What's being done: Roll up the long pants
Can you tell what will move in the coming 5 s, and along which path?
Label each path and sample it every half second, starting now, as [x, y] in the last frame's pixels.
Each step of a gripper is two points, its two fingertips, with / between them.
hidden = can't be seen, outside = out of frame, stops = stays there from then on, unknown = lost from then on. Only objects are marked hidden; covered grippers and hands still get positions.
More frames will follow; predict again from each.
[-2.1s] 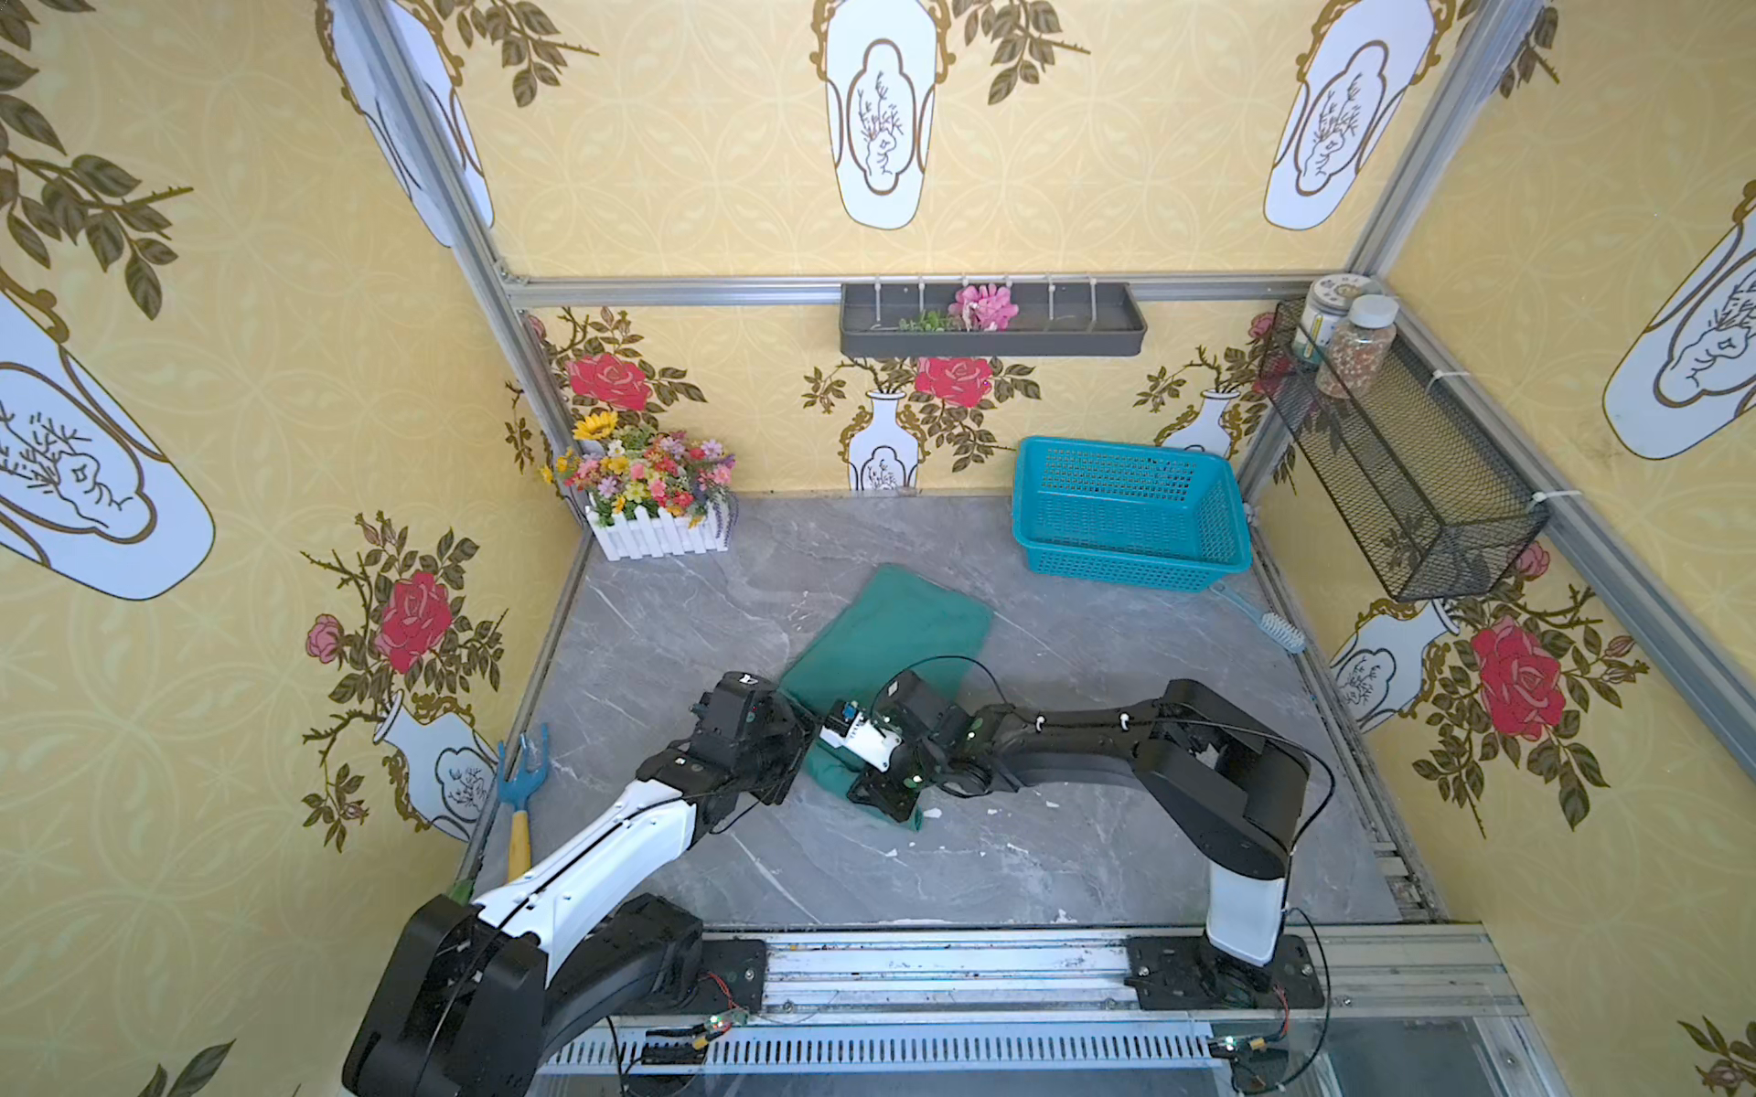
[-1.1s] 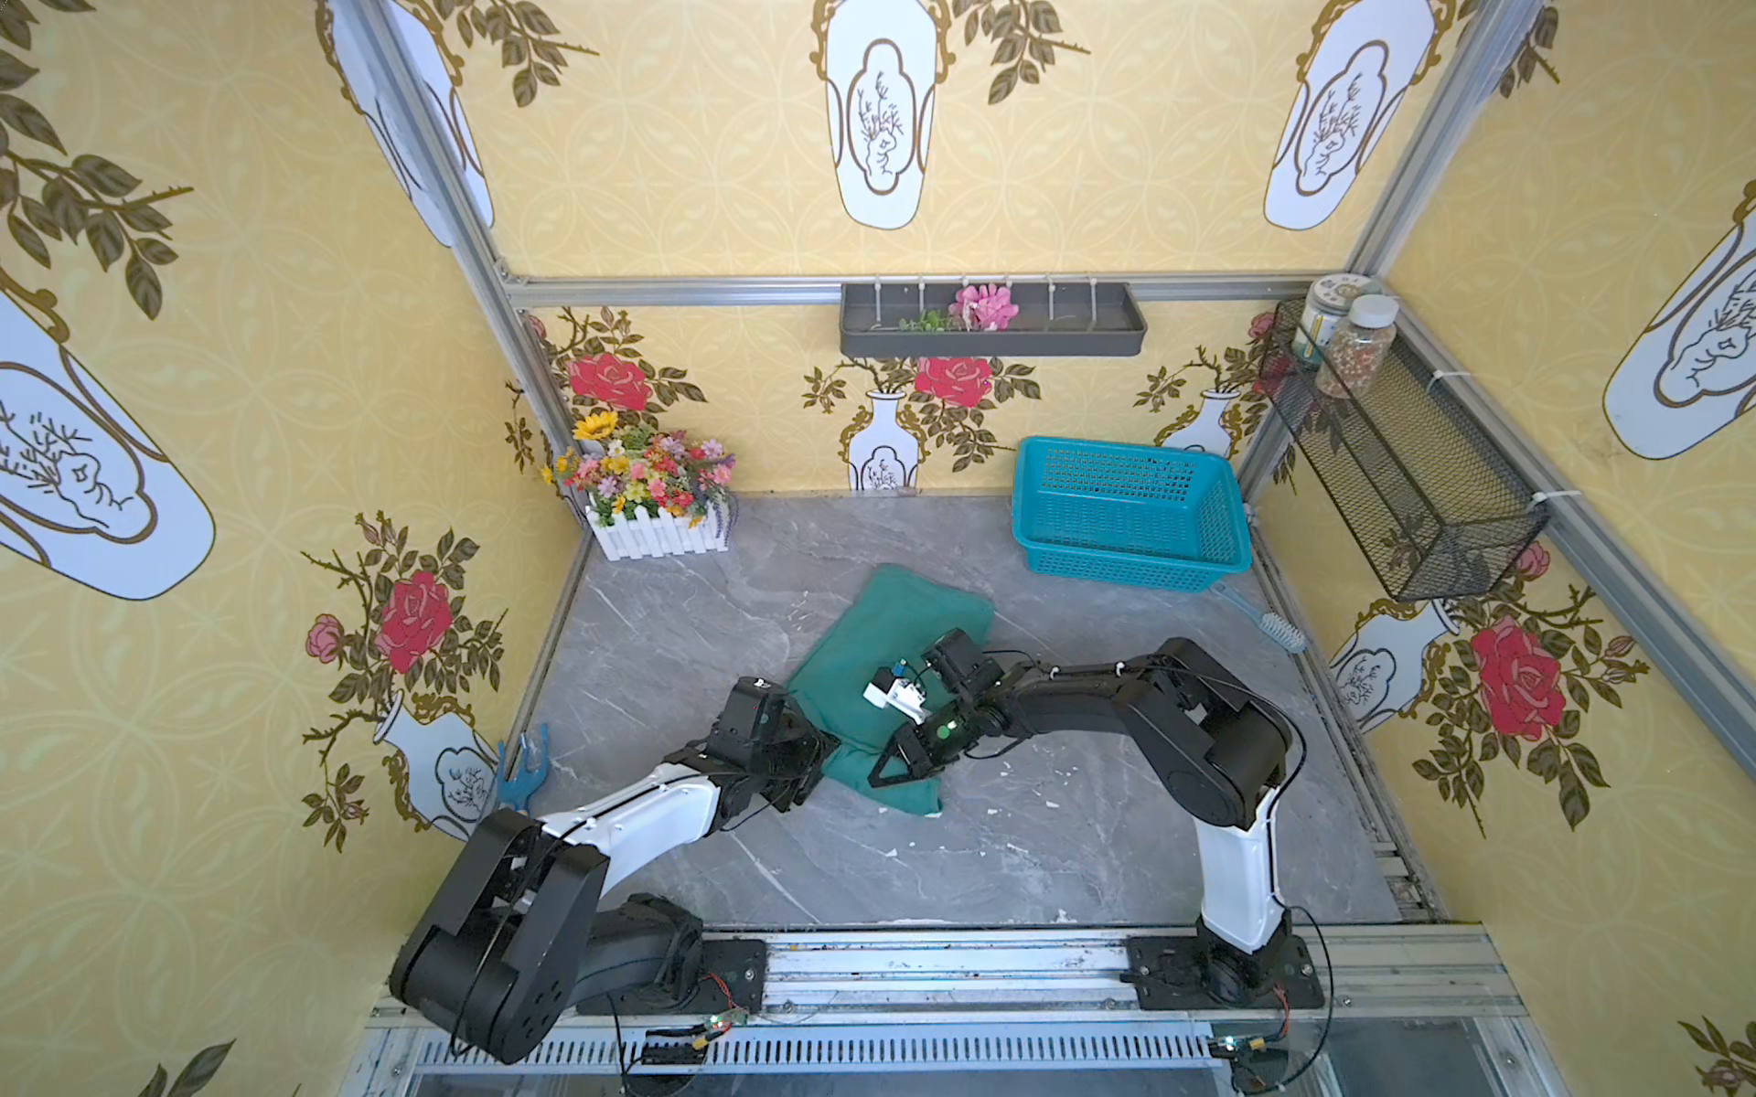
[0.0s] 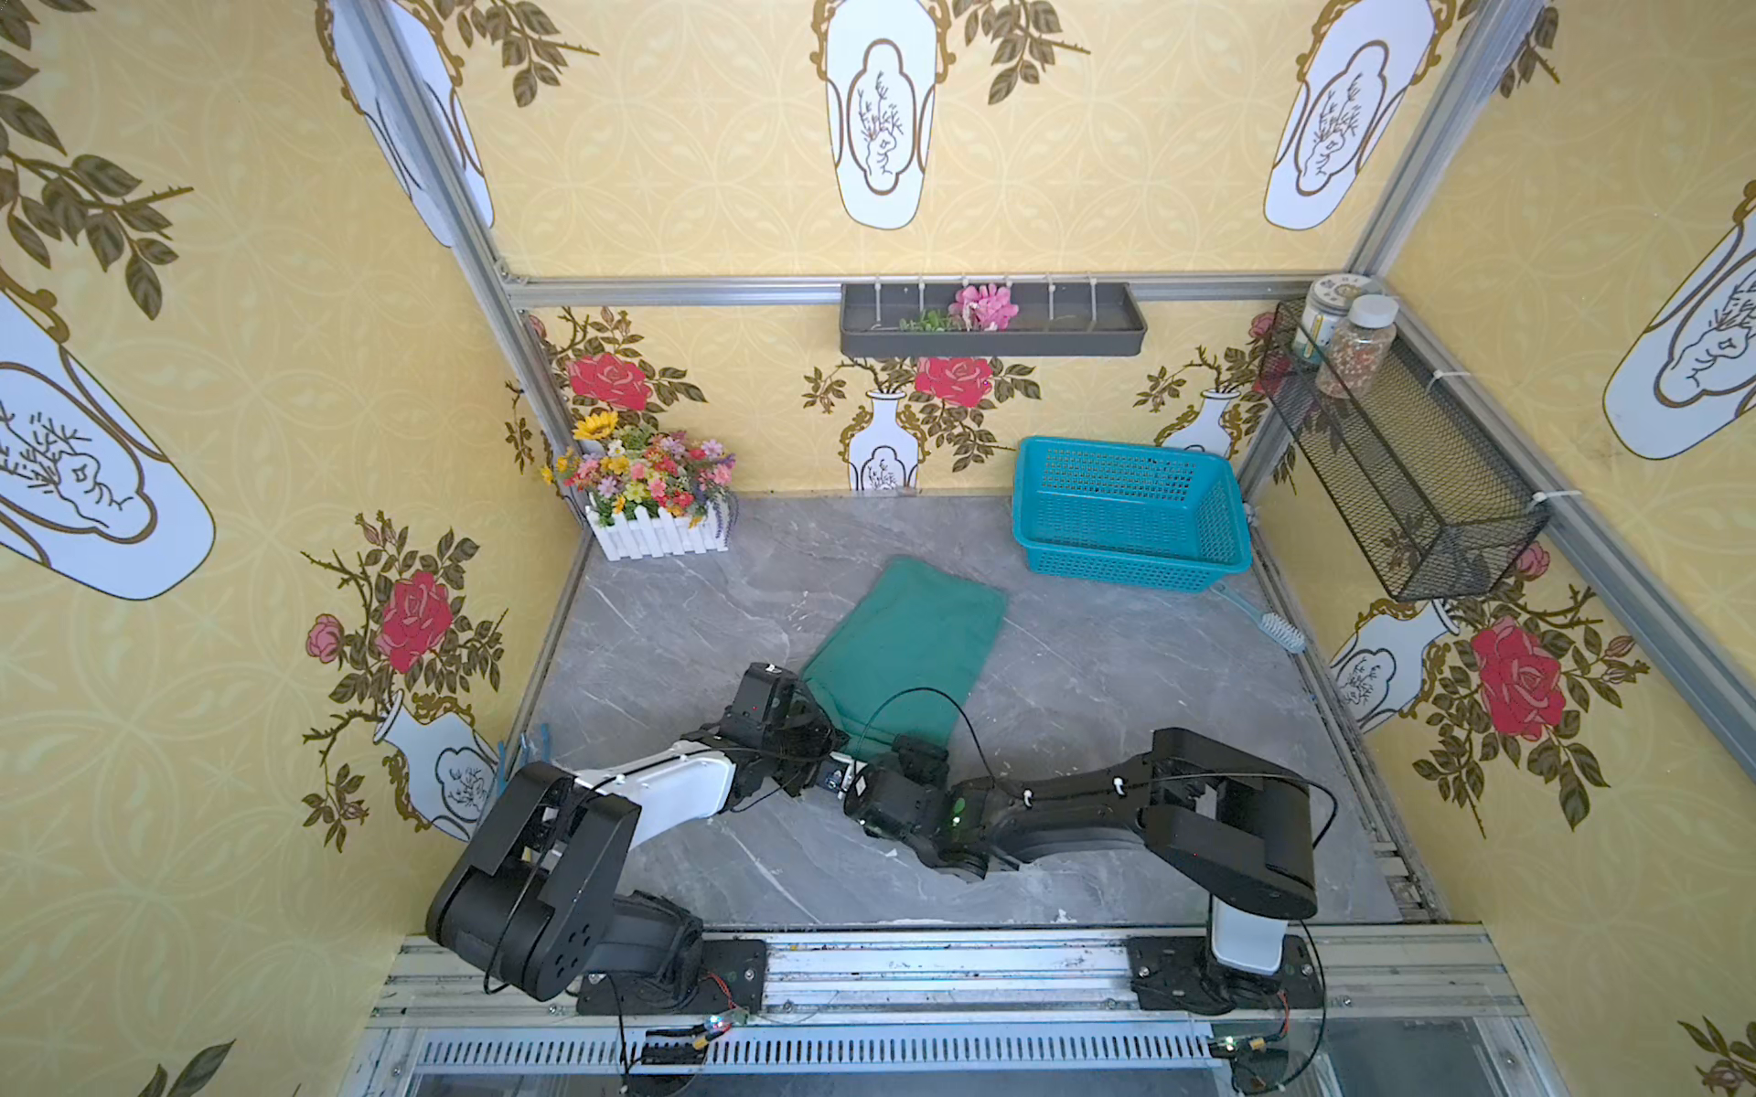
green long pants: [903, 661] [899, 669] [897, 677] [901, 681] [906, 682] [908, 674] [904, 670] [899, 667] [890, 680] [881, 699] [886, 694]
robot's left gripper: [839, 751]/[845, 740] [828, 750]/[839, 731] [812, 768]/[839, 725] [827, 764]/[847, 731] [841, 749]/[848, 737] [840, 751]/[848, 738] [838, 752]/[846, 739] [827, 735]/[848, 698] [821, 759]/[844, 719] [825, 766]/[845, 733] [834, 760]/[843, 745]
robot's right gripper: [880, 795]/[900, 741] [874, 770]/[880, 758] [871, 770]/[878, 763] [876, 775]/[882, 773] [879, 758]/[903, 748] [880, 790]/[908, 740] [891, 779]/[899, 757] [890, 762]/[899, 749] [862, 764]/[870, 756] [863, 791]/[868, 786] [873, 780]/[902, 757]

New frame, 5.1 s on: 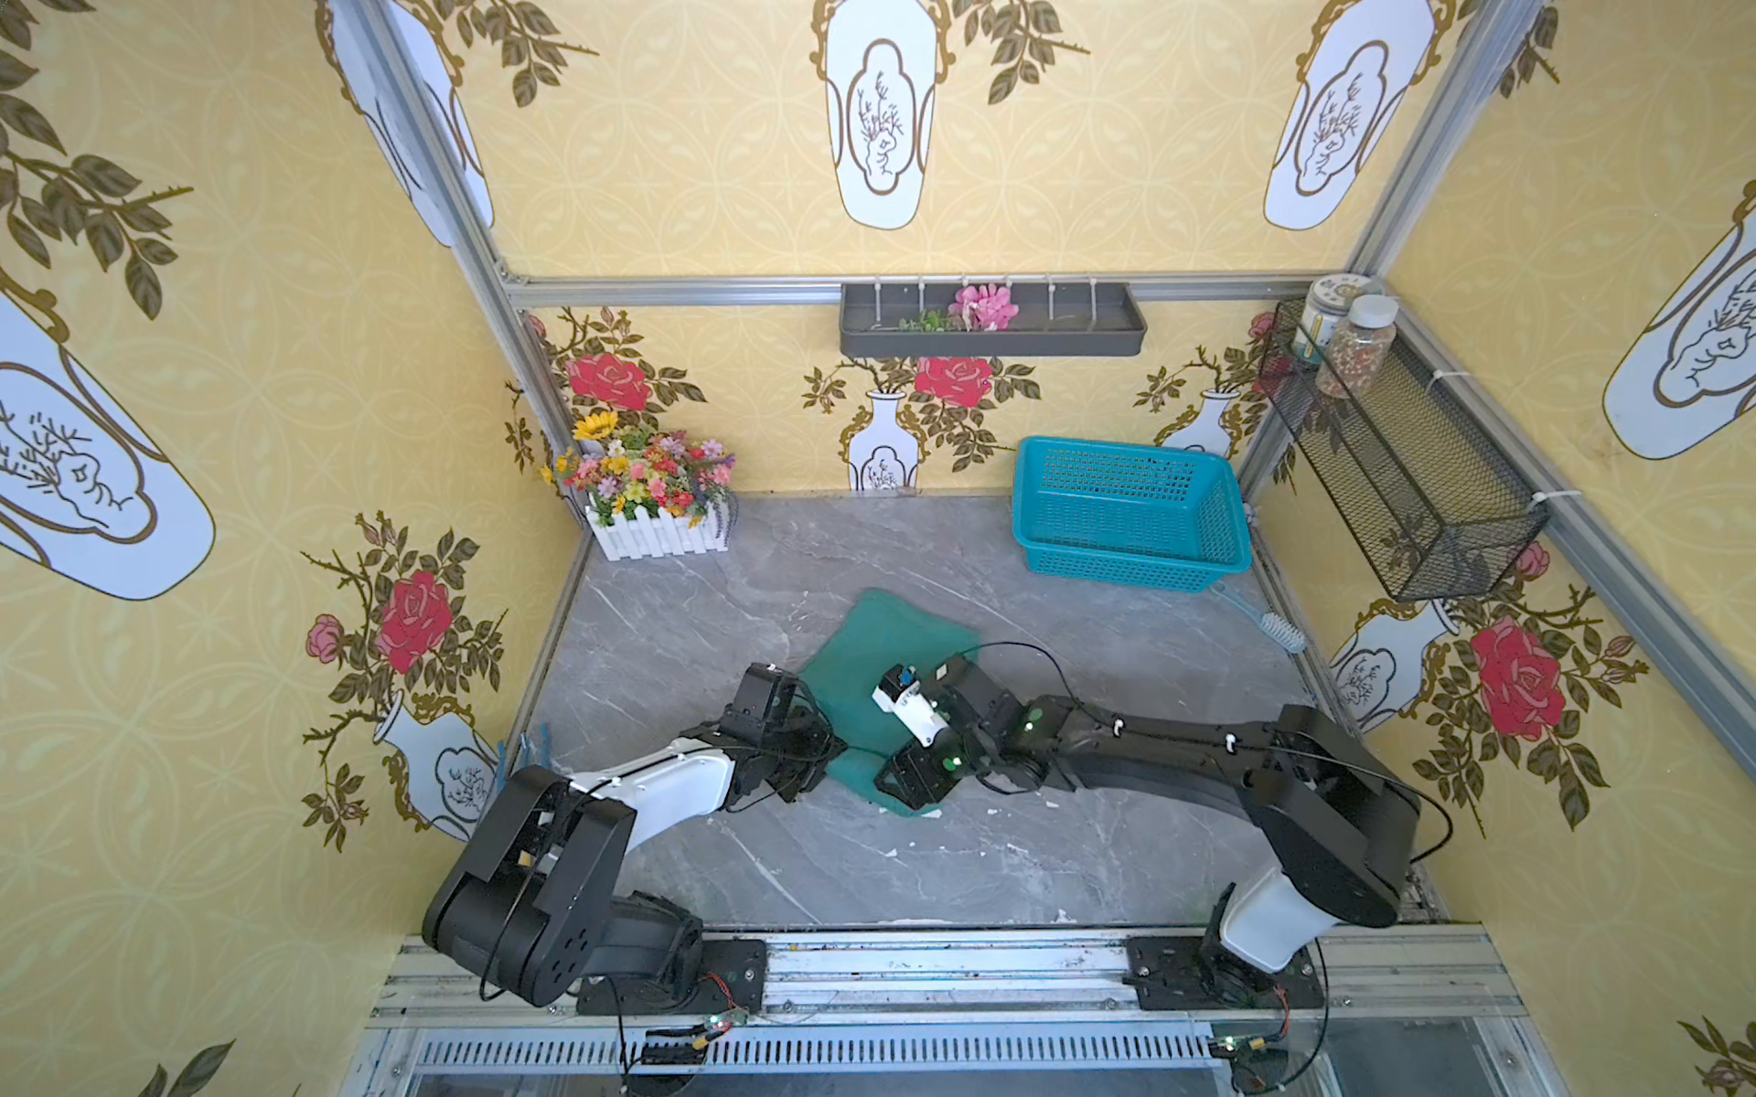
robot's left gripper: [834, 760]/[843, 745] [834, 761]/[843, 746] [833, 761]/[842, 746] [824, 746]/[848, 705] [822, 761]/[848, 719] [831, 760]/[853, 724] [838, 752]/[849, 735] [838, 752]/[849, 736] [837, 752]/[848, 735] [820, 747]/[843, 706] [818, 766]/[842, 722]
robot's right gripper: [875, 784]/[907, 754] [871, 810]/[895, 757] [876, 785]/[882, 771] [878, 773]/[888, 760] [869, 776]/[877, 769] [869, 786]/[876, 782] [878, 772]/[920, 732] [869, 810]/[894, 747] [879, 776]/[888, 757] [879, 772]/[892, 754] [868, 776]/[878, 765]

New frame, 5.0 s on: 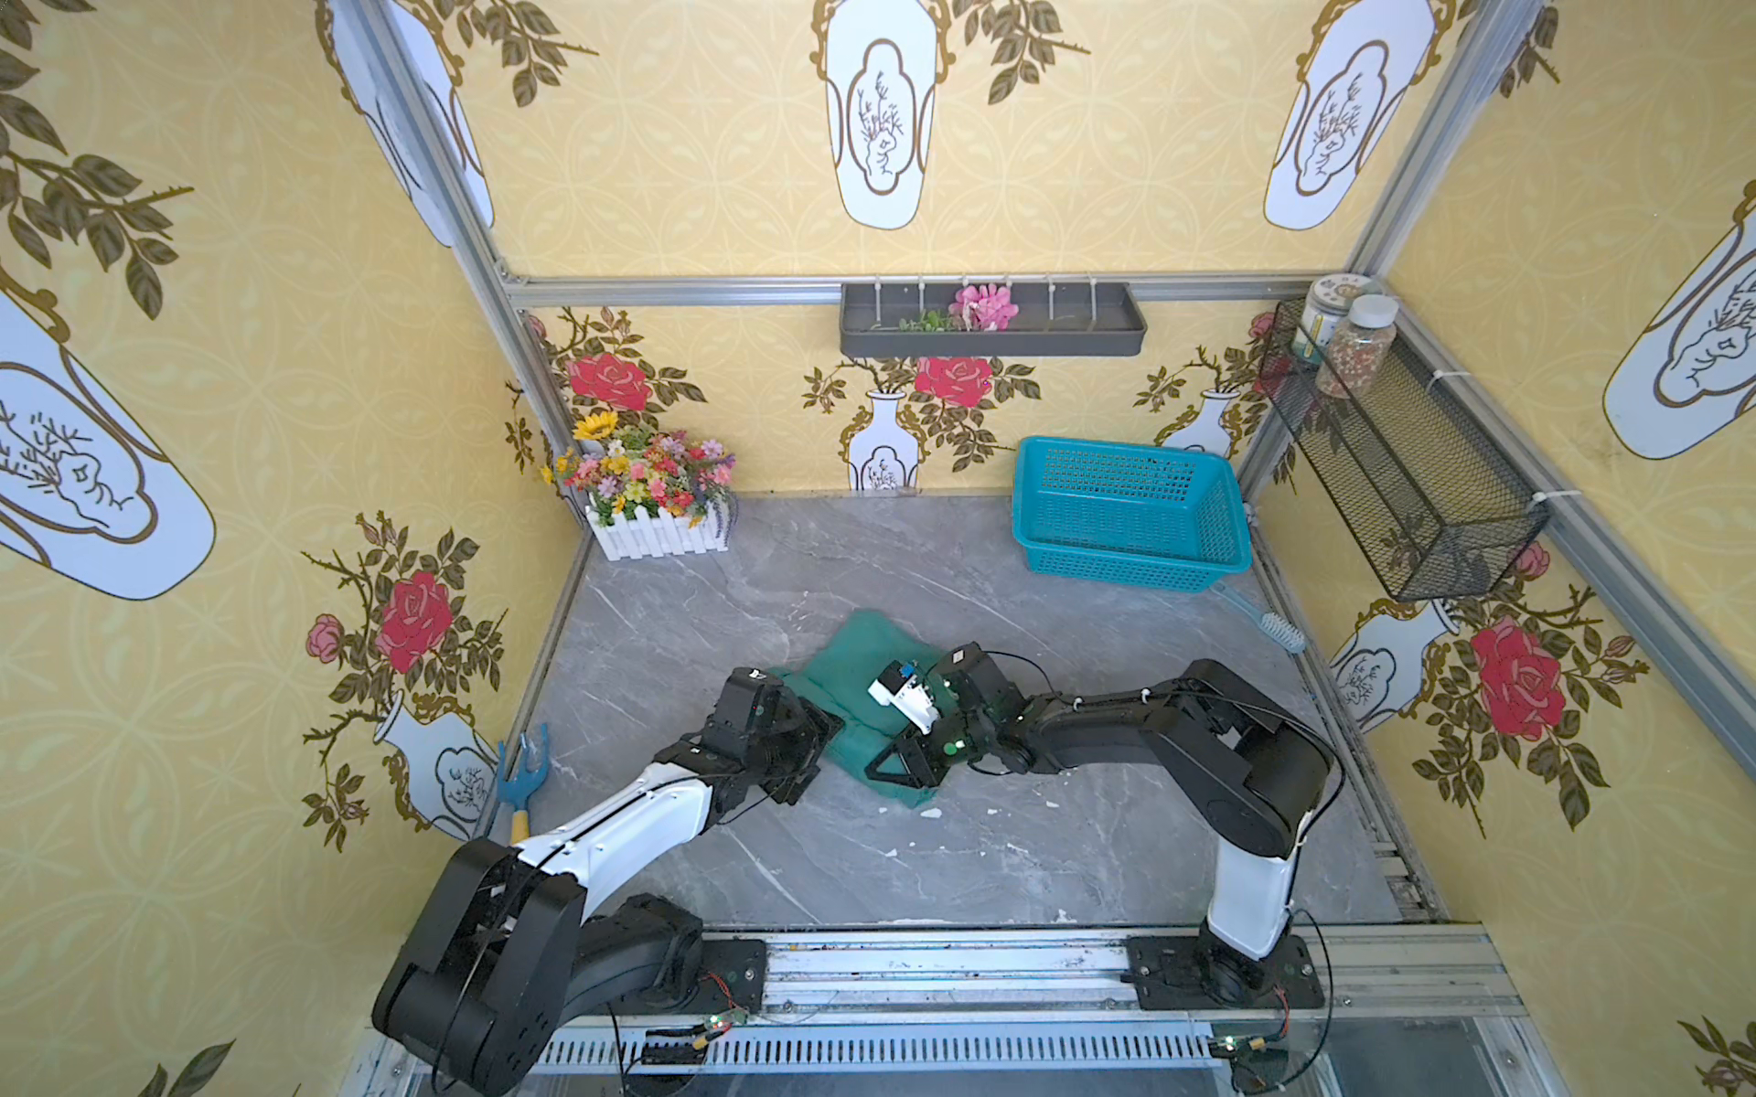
robot's right gripper: [868, 777]/[877, 766] [868, 780]/[881, 771] [865, 795]/[905, 736] [879, 799]/[895, 743] [881, 772]/[888, 756] [870, 769]/[883, 751] [858, 786]/[865, 775] [869, 780]/[895, 759] [864, 815]/[893, 750] [867, 791]/[876, 763] [866, 777]/[878, 753]

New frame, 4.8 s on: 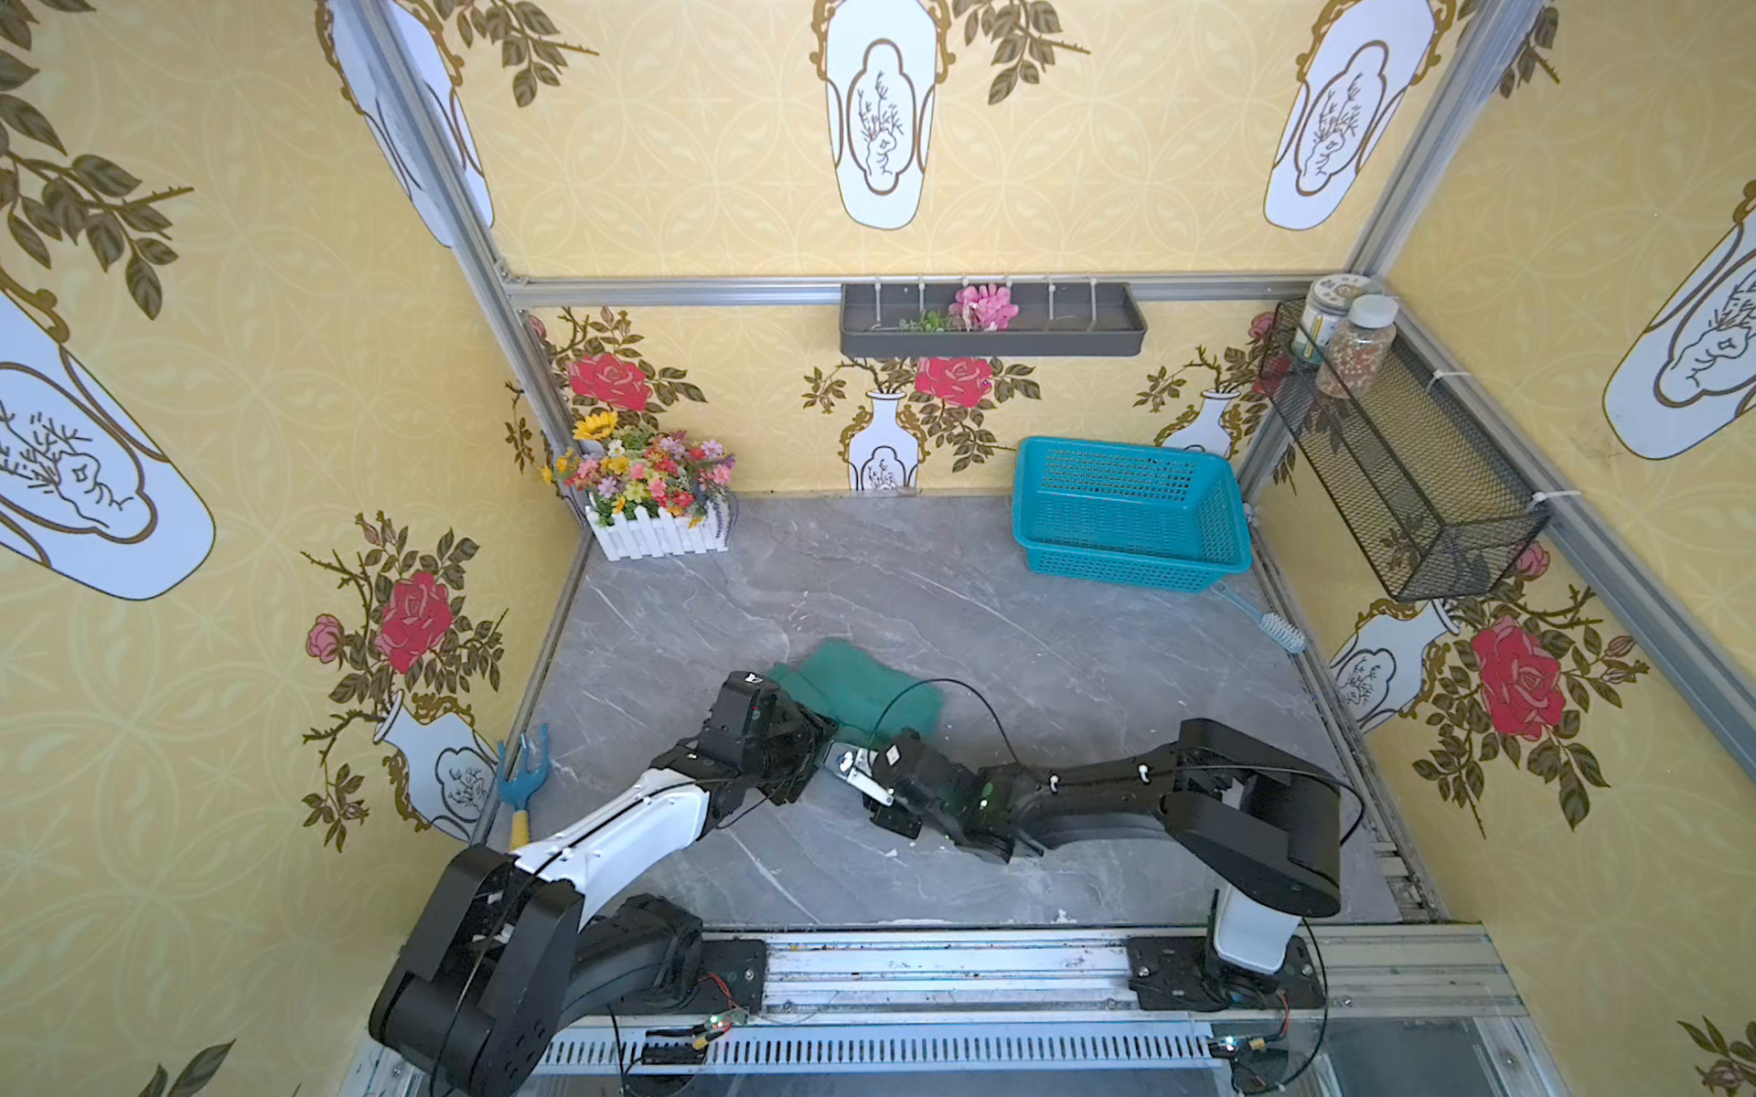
green long pants: [853, 705] [845, 721] [855, 723] [861, 722] [861, 718] [861, 712] [838, 707] [832, 725] stops
robot's right gripper: [868, 784]/[878, 758] [864, 778]/[874, 759] [866, 771]/[873, 762] [871, 760]/[890, 746] [865, 803]/[894, 733] [864, 781]/[878, 734] [861, 759]/[874, 732] [843, 766]/[853, 747] [852, 766]/[859, 760] [865, 754]/[904, 713] [853, 815]/[876, 743]

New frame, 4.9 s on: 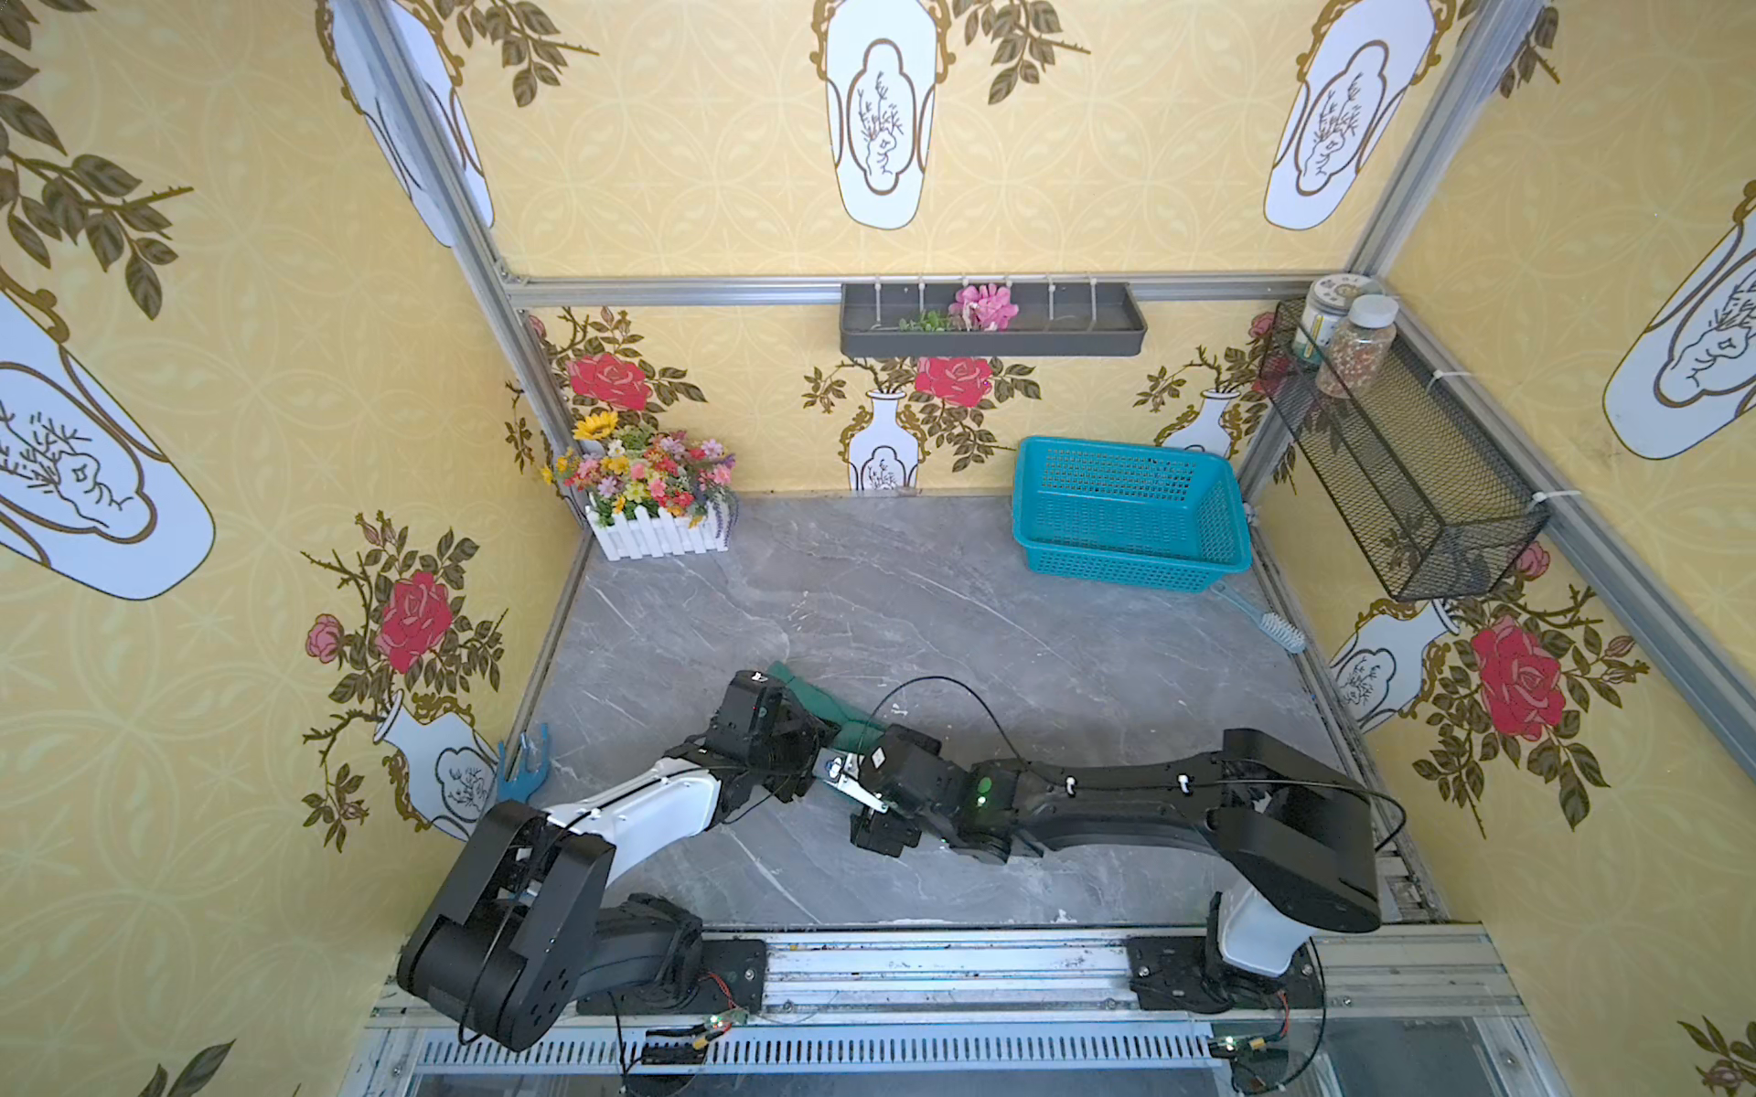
green long pants: [842, 732] [831, 721] [812, 730] [818, 731] [826, 732] [821, 725] [810, 708] [807, 688] [814, 679] stops
robot's left gripper: [823, 767]/[837, 736] [816, 762]/[829, 730] [803, 770]/[824, 719] [805, 769]/[823, 719] [819, 751]/[830, 720] [816, 746]/[826, 716] [808, 707]/[812, 681] [810, 692]/[813, 668] [820, 679]/[823, 656] stops
robot's right gripper: [854, 814]/[879, 743] [857, 780]/[874, 739] [855, 767]/[866, 743] [846, 767]/[857, 747] [849, 766]/[873, 734] [925, 657]/[979, 627] [1065, 609]/[1126, 639] [1121, 584]/[1154, 629] [1109, 553]/[1134, 601] [1102, 546]/[1119, 591] [1100, 550]/[1108, 580]

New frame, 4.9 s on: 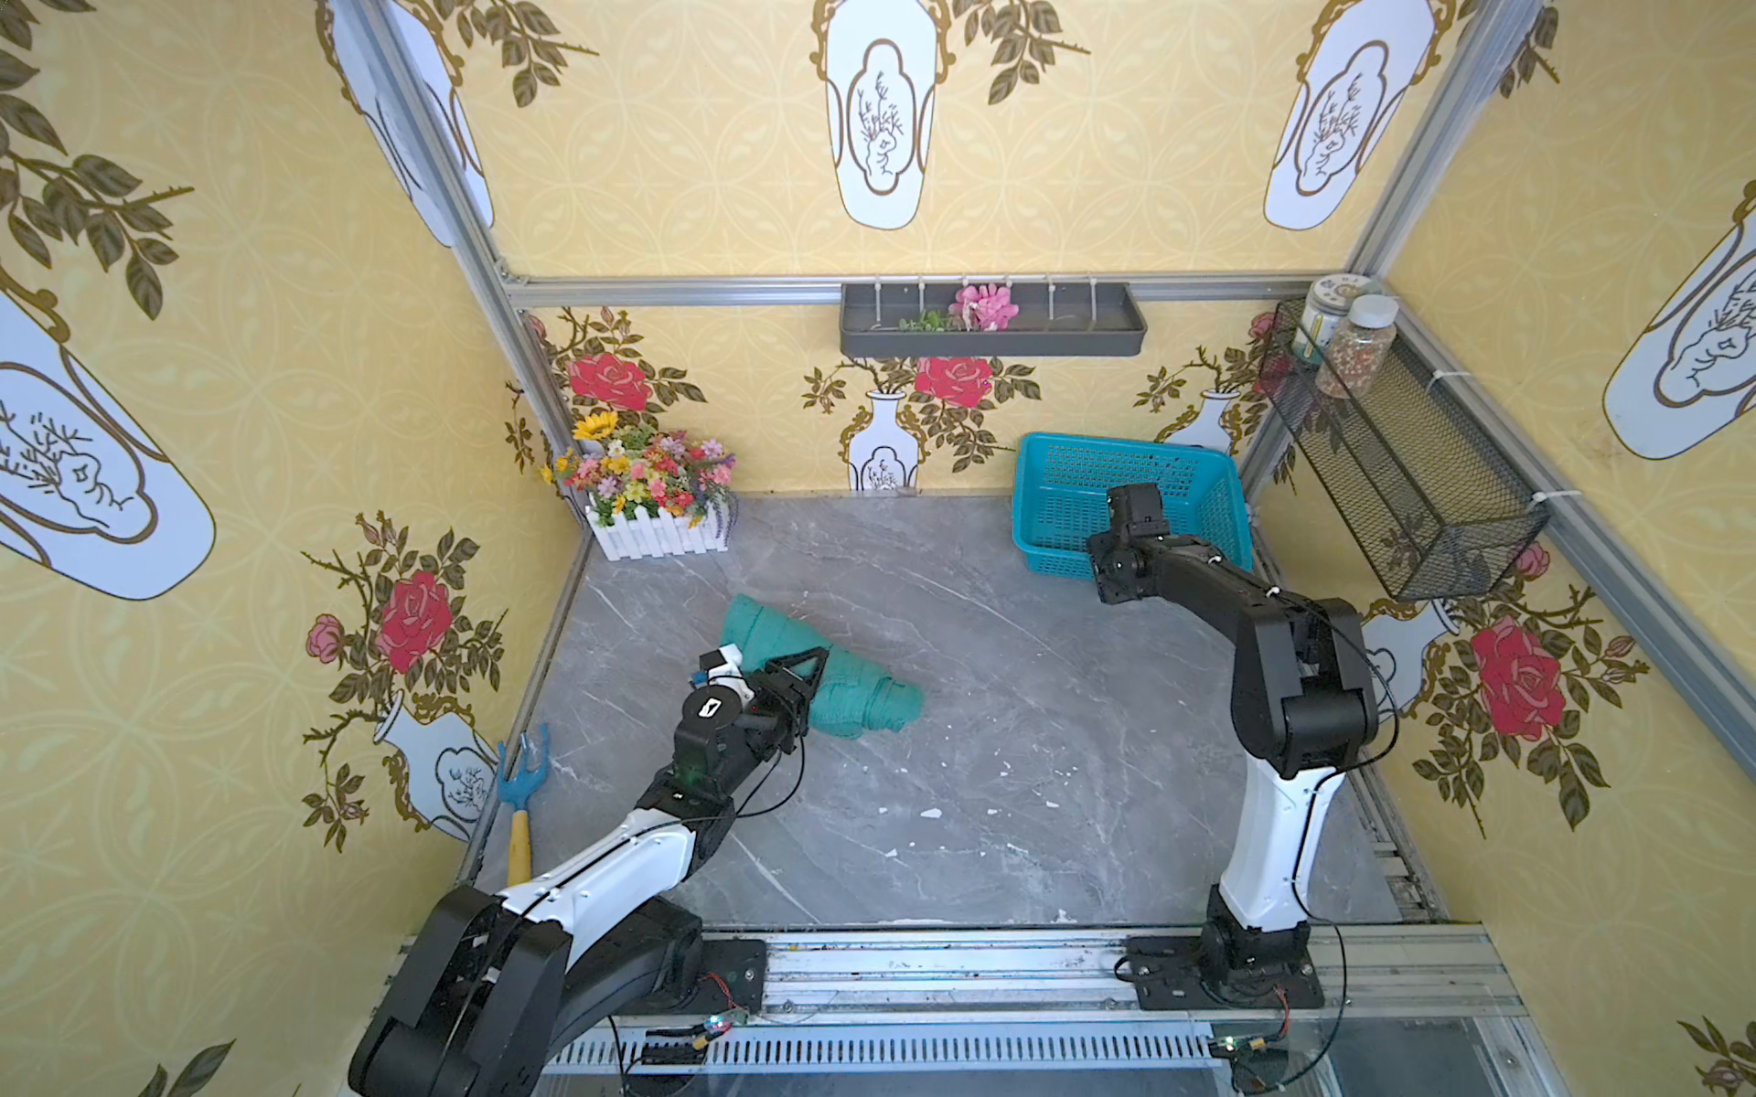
green long pants: [820, 669] [809, 666] [797, 664] [780, 657] [829, 586] [947, 483] [998, 481] [1001, 515] stops
teal plastic basket: [1131, 505] [1081, 515] [1032, 524] [1009, 523] stops
robot's left gripper: [821, 674]/[824, 651] [819, 675]/[822, 651] [804, 666]/[805, 641] [782, 671]/[781, 643] [820, 591]/[821, 562] [955, 466]/[961, 438] [1006, 459]/[1010, 432] [988, 518]/[990, 492] [993, 527]/[993, 501] [988, 531]/[988, 475] [977, 519]/[979, 470]
robot's right gripper: [1101, 550]/[1109, 581] [1082, 564]/[1085, 576] [1016, 585]/[1017, 594] [980, 563]/[984, 607] [1056, 538]/[1097, 592] [1172, 558]/[1231, 609] [1178, 574]/[1240, 622] [1171, 584]/[1234, 632] [1167, 582]/[1230, 628] [1118, 567]/[1175, 606] [1083, 500]/[1128, 533]

